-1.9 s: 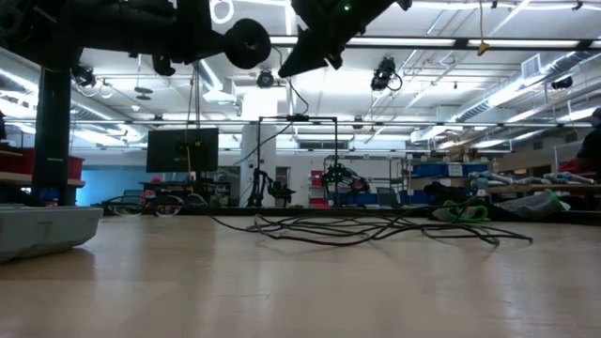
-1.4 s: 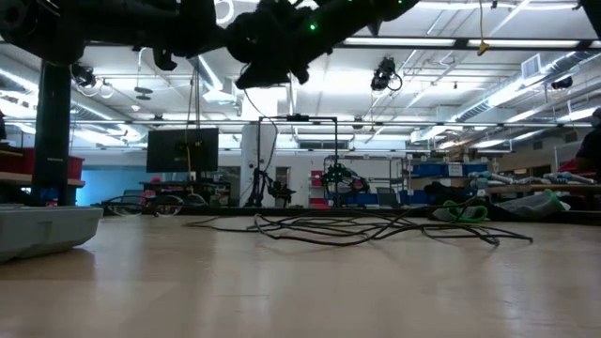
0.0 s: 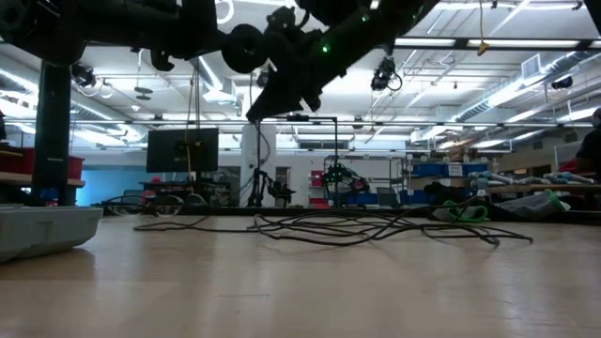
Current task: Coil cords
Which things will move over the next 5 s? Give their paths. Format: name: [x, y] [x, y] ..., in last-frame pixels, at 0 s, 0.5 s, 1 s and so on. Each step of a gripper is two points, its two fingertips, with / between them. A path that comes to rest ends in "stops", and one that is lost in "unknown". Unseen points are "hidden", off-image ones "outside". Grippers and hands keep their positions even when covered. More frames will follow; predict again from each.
black spool: [244, 49] [244, 49] [244, 50] [245, 59] [253, 78] [274, 103] [297, 111] [304, 116] [303, 113] [302, 118] [298, 133]
black cord: [342, 223] [337, 221] [332, 220] [331, 219] [351, 220] [366, 223] stops
robot's left gripper: [233, 40]/[234, 40] [233, 39]/[233, 39] [234, 40]/[234, 40] [235, 50]/[235, 50] [241, 70]/[241, 70] [268, 100]/[268, 100] [298, 112]/[298, 112] [298, 110]/[298, 110] [297, 112]/[297, 112] [297, 111]/[297, 111] [291, 129]/[291, 129]
robot's right gripper: [247, 117]/[248, 118] [242, 111]/[242, 111] [221, 77]/[222, 77] [233, 73]/[233, 73] [253, 66]/[253, 66] [267, 80]/[267, 80] [269, 80]/[269, 80] [265, 81]/[265, 81] [257, 67]/[257, 67] [257, 73]/[257, 73] [295, 87]/[295, 87]

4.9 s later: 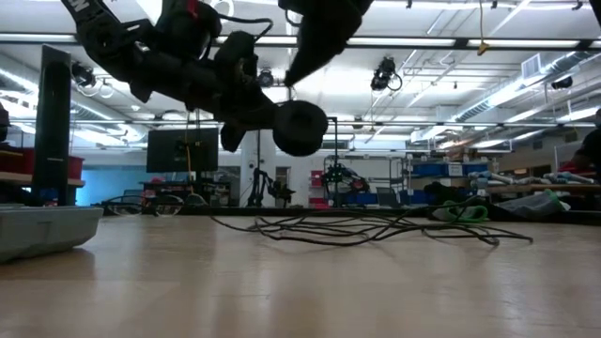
black spool: [300, 128] [295, 137] [289, 122] [285, 114] [285, 114] [286, 107] [283, 112] [281, 116] [276, 126] [271, 137] [272, 136]
robot's left gripper: [294, 123]/[294, 123] [287, 137]/[287, 137] [281, 111]/[281, 111] [279, 106]/[279, 106] [279, 104]/[279, 104] [280, 97]/[280, 97] [278, 103]/[278, 103] [275, 113]/[275, 113] [267, 130]/[267, 130] stops
robot's right gripper: [287, 86]/[287, 86] [310, 96]/[310, 96] [338, 141]/[338, 141] [334, 157]/[335, 157] [327, 171]/[327, 171] [260, 120]/[261, 120] [250, 95]/[250, 95] [262, 90]/[262, 90] [280, 81]/[280, 81] [335, 138]/[336, 139] [320, 167]/[325, 173]

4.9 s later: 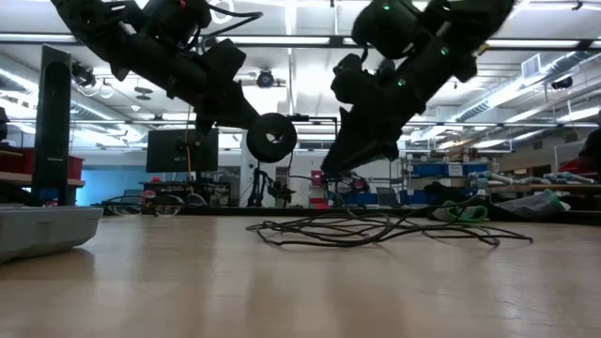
black spool: [271, 137] [275, 132] [277, 129] [278, 127] [282, 116] [276, 127] [269, 139] [277, 127] [280, 119] [279, 117] [277, 115]
robot's left gripper: [268, 126]/[268, 126] [271, 121]/[271, 121] [272, 117]/[272, 117] [272, 116]/[272, 116] [276, 107]/[276, 107] [269, 120]/[269, 120] [266, 127]/[266, 127] [273, 115]/[273, 115] [275, 109]/[275, 109] [273, 109]/[273, 109] [271, 106]/[271, 106]
robot's right gripper: [321, 168]/[326, 172] [319, 167]/[326, 174] [323, 181]/[329, 185] [320, 175]/[320, 175] [291, 146]/[291, 146] [252, 121]/[252, 121] [286, 123]/[286, 123] [302, 146]/[303, 146] [298, 152]/[303, 155] [312, 162]/[317, 164] [321, 166]/[324, 167]

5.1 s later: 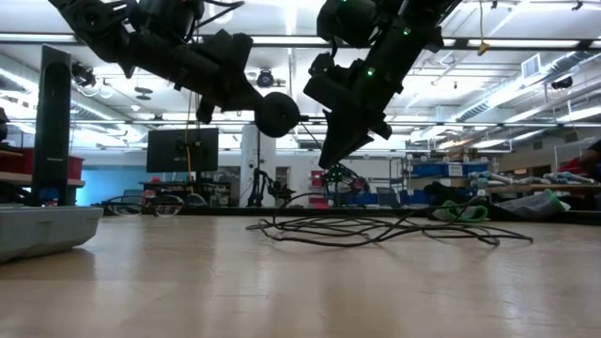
black spool: [277, 115] [280, 107] [279, 116] [277, 132] [272, 144] [268, 157] [265, 173] [262, 190] [262, 199] [262, 197] [256, 196]
robot's left gripper: [271, 105]/[271, 105] [274, 98]/[274, 98] [275, 109]/[275, 109] [271, 126]/[271, 126] [270, 130]/[270, 130] [265, 140]/[265, 140] [263, 167]/[263, 167] [258, 174]/[258, 174] [261, 189]/[261, 189] [260, 189]/[260, 189] [261, 171]/[261, 171]
robot's right gripper: [322, 166]/[323, 166] [287, 175]/[287, 175] [251, 134]/[251, 134] [258, 113]/[258, 113] [283, 123]/[284, 124] [292, 134]/[295, 135] [301, 164]/[306, 165] [309, 186]/[314, 188] [306, 192]/[309, 193] [305, 191]/[308, 193] [293, 180]/[297, 182]

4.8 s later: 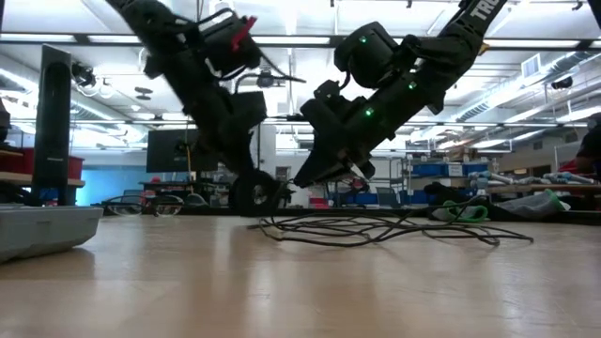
black spool: [255, 194] [257, 199] [256, 201] [252, 200] [249, 194] [245, 183] [241, 173] [240, 174] [247, 167] [256, 150] [266, 133]
robot's left gripper: [258, 180]/[258, 180] [254, 184]/[254, 184] [261, 192]/[262, 192] [259, 194]/[259, 194] [259, 172]/[259, 172] [245, 165]/[245, 165] [245, 162]/[245, 162] [244, 163]/[244, 163] [251, 155]/[251, 155] [268, 128]/[268, 128] [266, 121]/[266, 121]
robot's right gripper: [296, 183]/[300, 185] [292, 179]/[296, 181] [291, 178]/[295, 181] [291, 178]/[295, 181] [291, 169]/[294, 171] [290, 154]/[291, 156] [288, 169]/[296, 174] [295, 186]/[300, 189] [298, 186]/[298, 186] [297, 184]/[297, 184] [267, 147]/[267, 147]

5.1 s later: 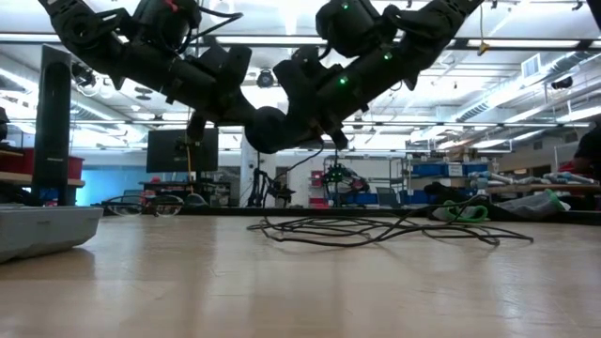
black spool: [268, 130] [269, 123] [269, 126] [261, 146] [252, 161] [248, 166] [243, 171] [235, 180] [245, 167] [260, 148] [257, 150]
robot's left gripper: [266, 120]/[266, 120] [268, 114]/[268, 114] [266, 118]/[266, 118] [261, 136]/[261, 136] [254, 151]/[254, 151] [252, 155]/[252, 155] [247, 161]/[247, 161] [239, 169]/[239, 169] [253, 153]/[253, 153] [262, 135]/[262, 135] [251, 151]/[251, 151]
robot's right gripper: [268, 148]/[268, 148] [264, 143]/[264, 143] [253, 123]/[253, 123] [252, 121]/[253, 121] [260, 134]/[260, 135] [274, 152]/[275, 153] [293, 171]/[299, 176] [302, 179]/[308, 182] [306, 179]/[307, 179] [272, 184]/[272, 184] [234, 160]/[234, 160]

